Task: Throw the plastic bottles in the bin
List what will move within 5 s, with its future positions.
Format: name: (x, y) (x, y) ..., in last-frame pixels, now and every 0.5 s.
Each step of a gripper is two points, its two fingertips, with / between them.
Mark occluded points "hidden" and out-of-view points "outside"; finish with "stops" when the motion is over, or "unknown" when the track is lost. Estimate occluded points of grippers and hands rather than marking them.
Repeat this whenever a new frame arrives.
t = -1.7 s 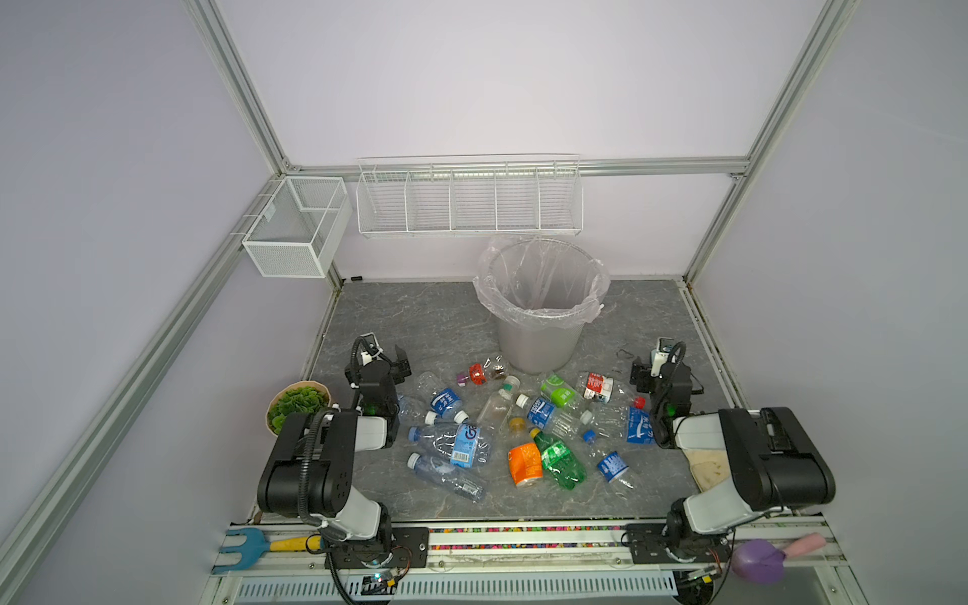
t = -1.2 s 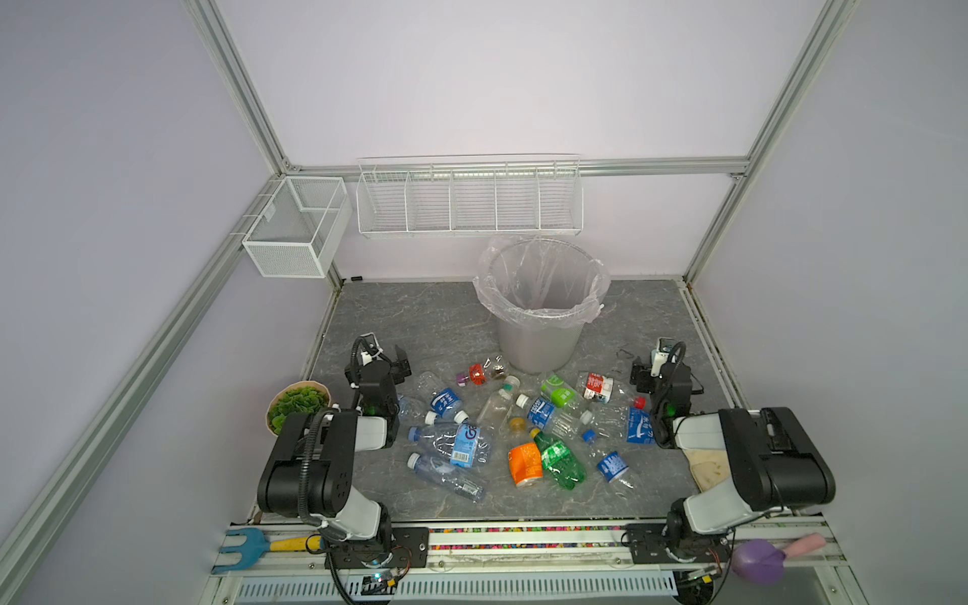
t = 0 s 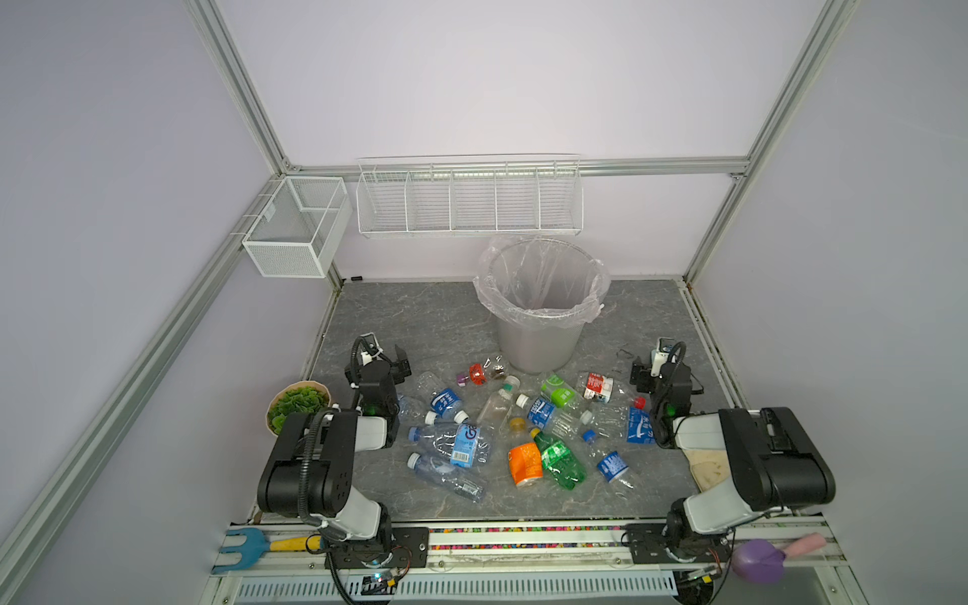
Pepsi bottle with blue cap: (611, 466) (611, 466) (611, 466) (611, 466) (611, 466) (611, 466) (611, 469) (610, 469) (611, 468) (607, 454) (603, 424)
robot's left gripper: (358, 358)/(396, 347) (332, 331)/(376, 314) (342, 372)/(389, 357) (361, 397)/(405, 386) (363, 399)/(406, 389) (369, 397)/(412, 388) stops
robot's right gripper: (638, 358)/(672, 362) (666, 317)/(705, 328) (626, 380)/(662, 382) (598, 420)/(635, 416) (603, 451)/(641, 450) (589, 454)/(625, 450) (580, 459)/(617, 454) (590, 464)/(625, 462) (596, 466)/(628, 465) (601, 467)/(621, 465) (587, 423)/(606, 419)

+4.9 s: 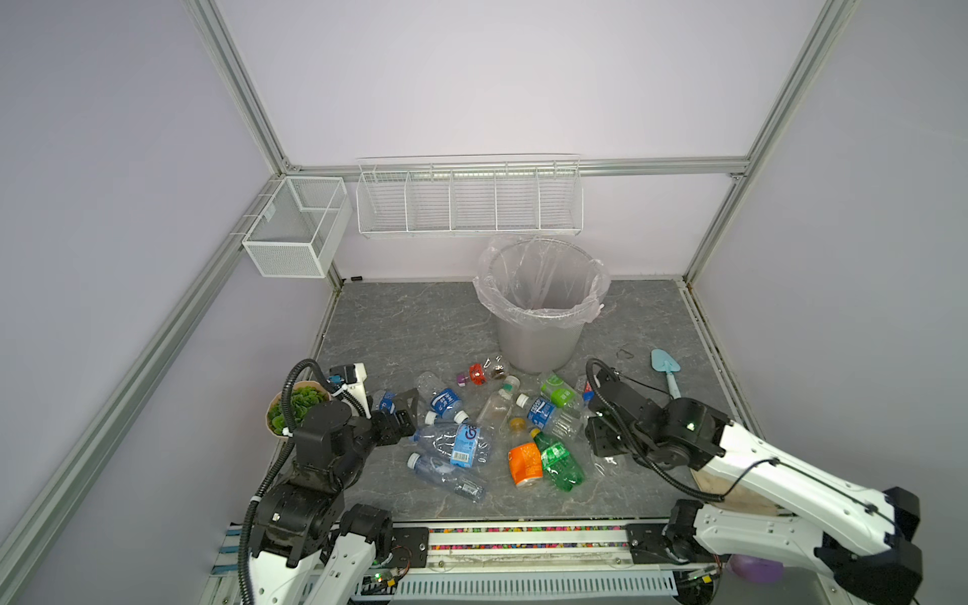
Pepsi bottle with blue cap: (600, 433) (612, 388) (643, 363) (667, 338) (606, 261) hidden hidden hidden hidden hidden hidden
robot's left gripper: (373, 399)/(416, 392) (373, 399)/(416, 392) (374, 399)/(416, 392) (374, 399)/(417, 392) (374, 399)/(417, 392) (375, 399)/(417, 393) (377, 399)/(420, 392) (386, 434)/(416, 411) (421, 461)/(455, 442) (428, 475)/(461, 451) (431, 484)/(464, 459)
robot's right gripper: (587, 433)/(607, 429) (597, 389)/(616, 384) (623, 362)/(640, 357) (655, 336)/(670, 330) (611, 238)/(632, 237) (535, 278)/(575, 270) (578, 295)/(618, 286) (584, 339)/(621, 331) (582, 342)/(618, 338) (589, 348)/(626, 344) (597, 355)/(633, 352)

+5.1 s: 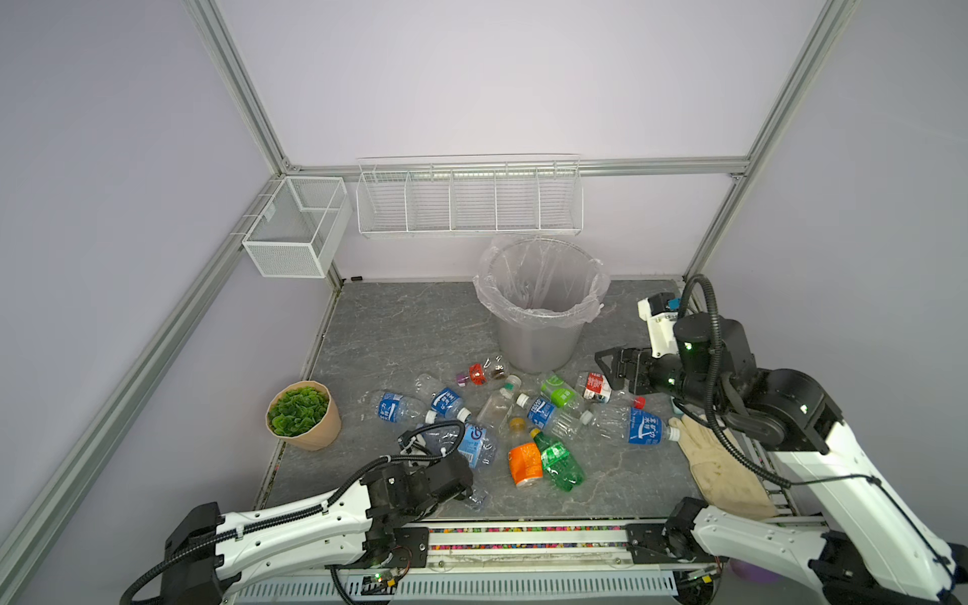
clear water bottle with white cap: (449, 479) (446, 482) (438, 459) (460, 396) (492, 321) (495, 260) (489, 220) (507, 207) hidden hidden hidden
robot's left gripper: (432, 486)/(465, 462) (442, 485)/(460, 470) (445, 459)/(457, 448) (459, 387)/(473, 380) (491, 321)/(507, 317) (487, 249)/(505, 247) (492, 231)/(511, 233) (495, 204)/(515, 206) (504, 240)/(550, 244) (452, 196)/(514, 194) (457, 267)/(510, 270)
robot's right gripper: (596, 356)/(633, 353) (599, 360)/(635, 358) (605, 364)/(641, 362) (606, 407)/(640, 403) (613, 423)/(646, 415) (616, 433)/(646, 426) (622, 437)/(653, 436) (625, 440)/(657, 440) (637, 435)/(666, 434) (637, 436)/(665, 435) (628, 437)/(659, 437)

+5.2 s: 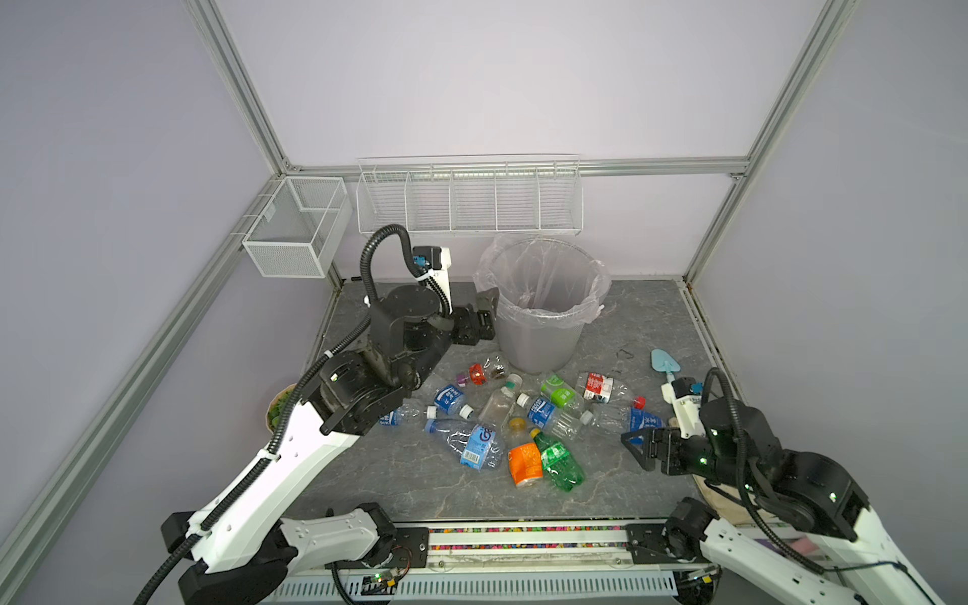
green bottle with yellow cap: (558, 461) (558, 461) (558, 461) (558, 461) (555, 463) (554, 459) (557, 447) (575, 393) (625, 324) (616, 277) (598, 261)
robot's left gripper: (446, 290)/(496, 293) (431, 365)/(473, 365) (426, 404)/(463, 401) (421, 414)/(457, 410) stops
robot's right gripper: (622, 437)/(654, 437) (601, 438)/(635, 436) (560, 456)/(594, 444) (544, 469)/(576, 453) (539, 472)/(573, 455) (544, 467)/(562, 457) (543, 453)/(554, 447) (555, 401)/(565, 391) (600, 342)/(612, 331) (603, 321)/(616, 310) (543, 253)/(580, 245)

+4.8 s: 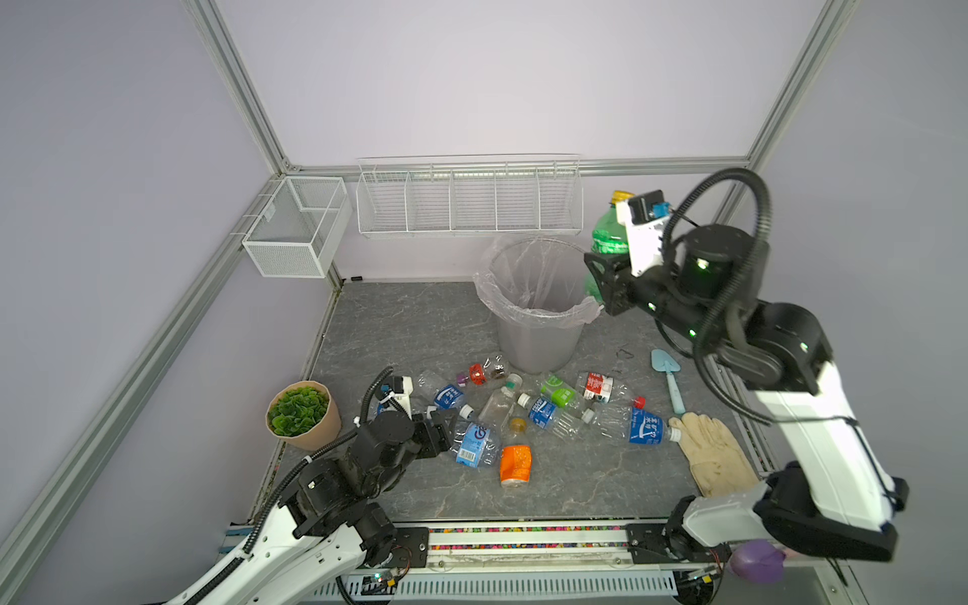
green bottle with yellow cap: (611, 250) (579, 279) (548, 309) (541, 315) stops
large clear bottle with light blue label: (461, 442) (461, 442) (461, 442) (461, 442) (461, 441) (462, 440) (462, 438) (463, 437) (464, 435) (465, 429) (462, 412)
robot's left gripper: (423, 417)/(456, 412) (413, 422)/(446, 416) (420, 433)/(453, 427) (432, 457)/(463, 447) (444, 470)/(471, 454) (454, 467)/(475, 449) (455, 455)/(472, 437) (455, 457)/(472, 438) (454, 452)/(469, 435) (463, 443)/(476, 428) (465, 435)/(472, 427)
robot's right gripper: (584, 257)/(599, 252) (544, 273)/(583, 261) (564, 289)/(605, 276) (584, 315)/(624, 304) (582, 342)/(620, 330) (587, 348)/(625, 338) (593, 353)/(631, 343) (595, 351)/(633, 342) (594, 349)/(632, 340) (595, 348)/(633, 339) (604, 350)/(642, 342)

